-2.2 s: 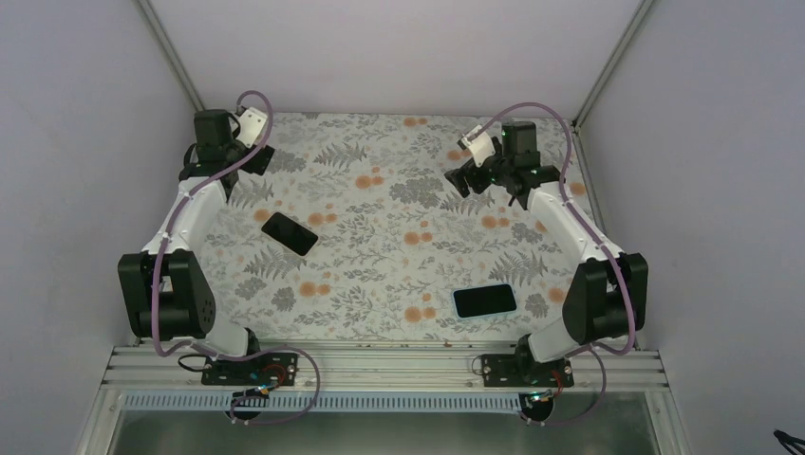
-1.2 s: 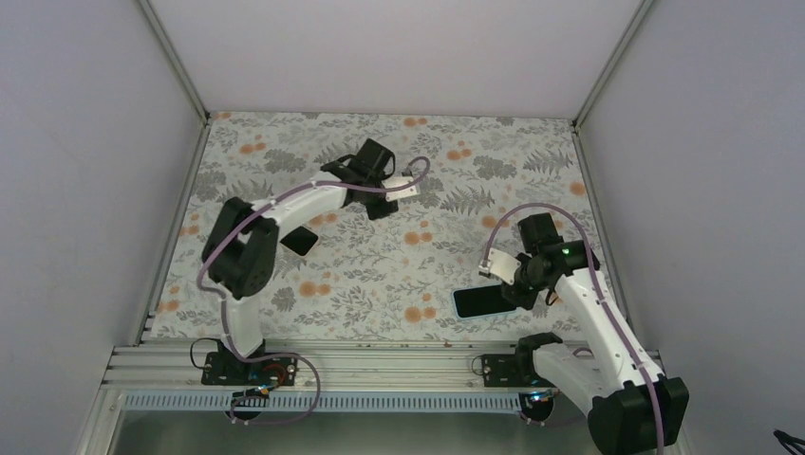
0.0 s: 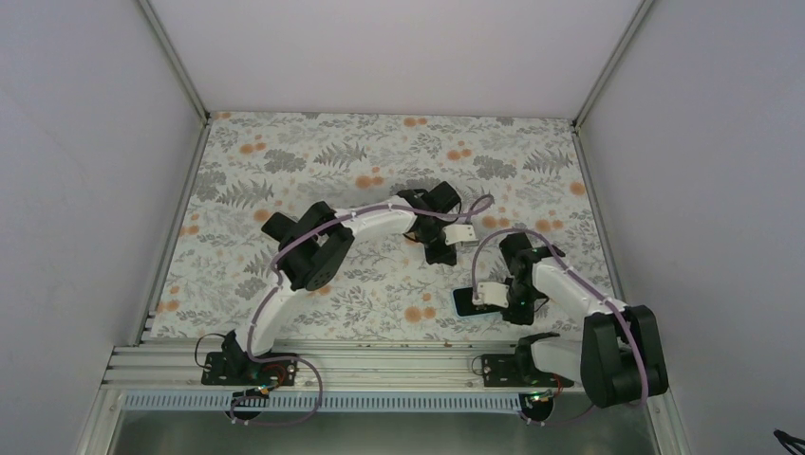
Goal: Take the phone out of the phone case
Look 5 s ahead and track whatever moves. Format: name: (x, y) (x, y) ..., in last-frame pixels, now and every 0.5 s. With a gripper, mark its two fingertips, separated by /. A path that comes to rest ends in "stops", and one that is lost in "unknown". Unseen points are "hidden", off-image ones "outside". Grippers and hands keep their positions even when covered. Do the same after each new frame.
black phone: (484, 299) (478, 292) (470, 285) (465, 280) stops
light blue phone case: (484, 299) (478, 292) (470, 285) (465, 280) stops
robot's left gripper: (454, 265)/(454, 265) (448, 279)/(448, 280) (428, 278)/(428, 278) (426, 284)/(426, 284) (437, 288)/(437, 288) (453, 305)/(453, 305) (454, 304)/(454, 305) (432, 274)/(428, 310) (390, 212)/(404, 243) (392, 210)/(407, 239) (396, 214)/(411, 242)
robot's right gripper: (510, 318)/(510, 317) (504, 305)/(505, 303) (479, 261)/(479, 259) (476, 246)/(477, 244) (488, 267)/(489, 266) (475, 264)/(476, 263) (452, 265)/(452, 263) (483, 261)/(495, 234) (463, 295)/(476, 263) (458, 304)/(472, 272) (460, 301)/(473, 272)

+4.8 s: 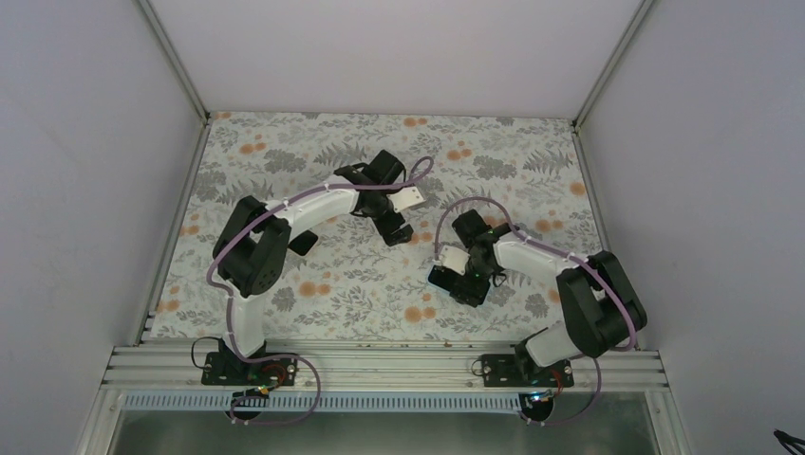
black phone: (459, 282) (459, 282) (456, 267) (448, 254) (442, 247) (438, 235) (429, 214) (421, 216) (419, 226) stops
light blue phone case: (459, 282) (459, 282) (456, 267) (448, 254) (442, 247) (438, 235) (429, 214) (421, 216) (419, 226) stops
robot's left gripper: (393, 211)/(409, 240) (407, 230)/(416, 254) (416, 235)/(428, 249) (424, 236)/(435, 243) (432, 235)/(436, 238) (433, 234)/(434, 234) (417, 218)/(418, 220) (406, 217)/(406, 221) (399, 224)/(399, 228) stops
robot's right gripper: (460, 302)/(475, 269) (461, 298)/(472, 272) (457, 276)/(471, 249) (447, 261)/(462, 234) (444, 257)/(459, 230) (445, 253)/(460, 225) (454, 245)/(474, 207) (451, 244)/(458, 217) (450, 240)/(452, 218) (452, 237)/(454, 215) (453, 232)/(456, 211)

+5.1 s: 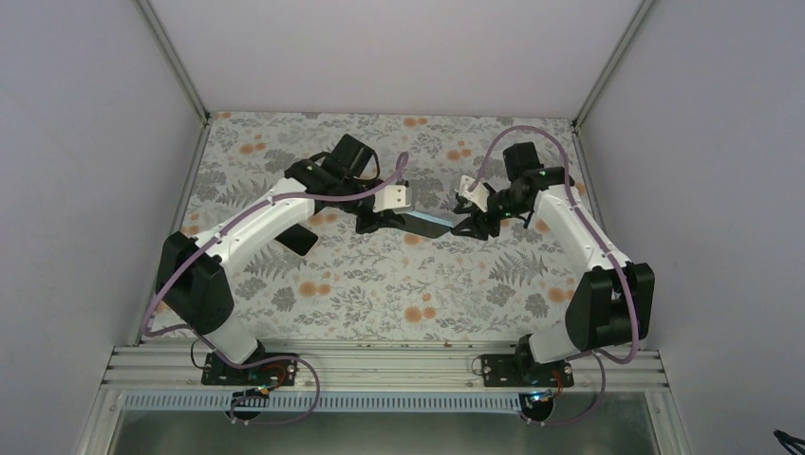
black phone: (423, 222) (434, 255) (434, 263) (425, 247) (427, 244) (425, 239) (425, 237) (426, 237) stops
light blue phone case: (423, 222) (434, 254) (434, 262) (425, 246) (427, 243) (425, 237) (425, 235) (426, 236) stops
robot's left gripper: (404, 223)/(404, 227) (412, 238)/(412, 242) (413, 254)/(411, 257) (407, 240)/(406, 244) (408, 238)/(407, 242) (407, 235)/(406, 239) (408, 234)/(407, 237) (409, 233)/(408, 236) (410, 235)/(409, 239) stops
robot's right gripper: (453, 231)/(457, 211) (457, 214)/(463, 194) (464, 201)/(471, 178) (463, 259)/(465, 238) (458, 256)/(460, 235) (456, 248)/(459, 229) (457, 245)/(460, 226) (458, 245)/(461, 226) (459, 243)/(463, 224) (457, 242)/(460, 224) (449, 244)/(453, 227)

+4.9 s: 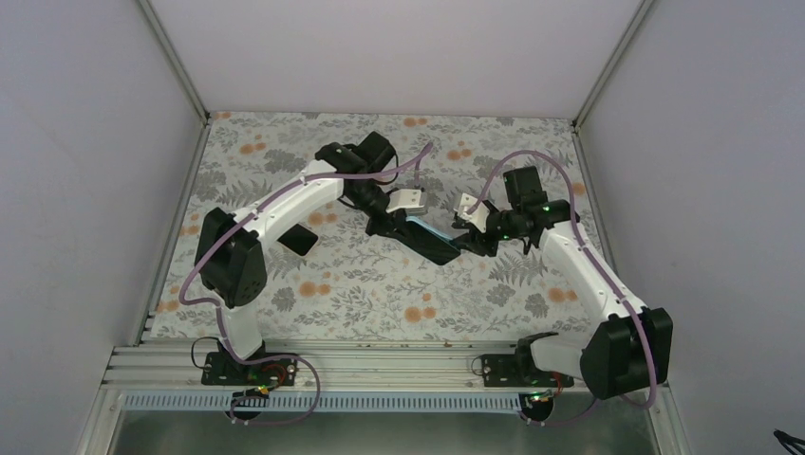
black phone: (429, 241) (429, 244) (428, 243) (428, 225) (436, 174) (439, 131) (439, 119) (436, 117) (432, 116) (431, 111) (427, 100)
light blue phone case: (429, 240) (429, 243) (428, 242) (428, 225) (437, 174) (440, 131) (440, 119) (437, 117) (434, 116) (432, 111) (428, 100)
robot's left gripper: (415, 238)/(414, 242) (416, 240)/(415, 243) (412, 239)/(412, 243) (427, 183)/(427, 211) (429, 166)/(440, 197) (426, 146)/(445, 171) (428, 140)/(449, 162) (430, 137)/(452, 158) (424, 131)/(447, 151) (422, 127)/(442, 143) (417, 116)/(432, 130)
robot's right gripper: (450, 243)/(455, 226) (441, 246)/(442, 226) (432, 245)/(432, 242) (442, 231)/(442, 228) (444, 167)/(446, 166) (448, 140)/(450, 140) (445, 130)/(448, 130) (441, 129)/(443, 129) (440, 131)/(442, 131) (437, 127)/(440, 127) (431, 118)/(433, 118)

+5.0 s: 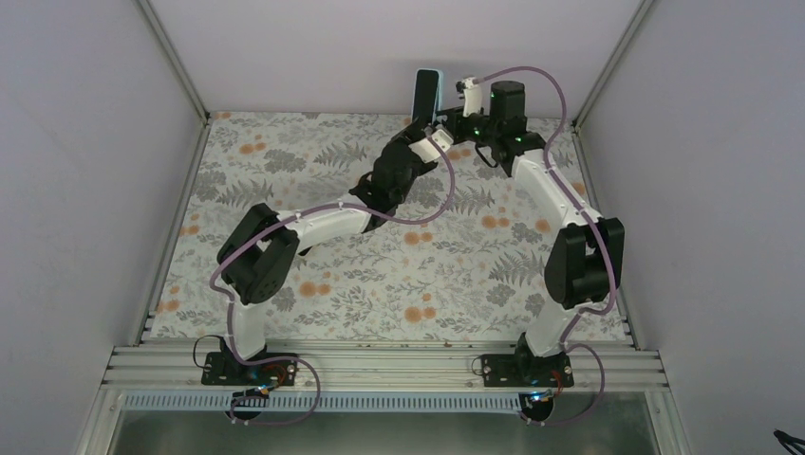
black phone: (426, 99) (428, 93) (432, 95) (435, 102) (438, 112) (401, 103) (360, 113) (374, 199) (382, 213) stops
light blue phone case: (428, 99) (430, 93) (434, 96) (439, 103) (444, 114) (461, 140) (475, 166) (470, 203) (467, 219) stops
robot's left gripper: (417, 116)/(432, 130) (417, 114)/(423, 119) (410, 108)/(416, 113) (415, 116)/(416, 117) (416, 125)/(418, 127) (359, 104)/(361, 106) (347, 119)/(349, 121) (366, 200)/(366, 206) (394, 218)/(394, 255) (328, 157)/(348, 192) (228, 184)/(260, 202)
robot's right gripper: (430, 118)/(433, 118) (427, 115)/(430, 114) (425, 120)/(427, 120) (429, 125)/(431, 124) (438, 134)/(439, 133) (491, 154)/(493, 154) (488, 179)/(490, 179) (483, 214)/(486, 214) (480, 209)/(504, 209) (423, 209)/(446, 188) (319, 234)/(335, 205)

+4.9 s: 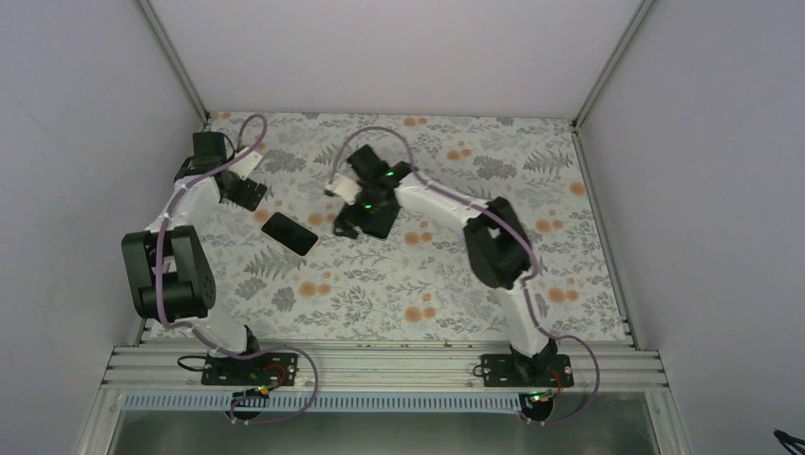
black phone in cream case: (289, 234) (289, 234) (289, 234) (289, 234) (291, 235) (301, 235) (311, 233) (311, 230) (313, 233) (319, 234) (342, 219)
robot's left gripper: (229, 175)/(261, 195) (231, 198)/(263, 214) (231, 204)/(263, 218) (231, 203)/(263, 216) (233, 205)/(265, 218) (251, 206)/(280, 217) (278, 216)/(297, 220) (289, 213)/(303, 215) (302, 222)/(306, 222) (307, 221)/(307, 221) (325, 213)/(326, 215)
robot's right gripper: (336, 233)/(352, 205) (297, 242)/(316, 215) (295, 244)/(315, 218) (289, 253)/(308, 226) (292, 251)/(309, 223) (315, 246)/(329, 222) (319, 242)/(333, 218) (316, 238)/(330, 213) (318, 243)/(332, 218) (308, 229)/(326, 196) (376, 216)/(384, 192)

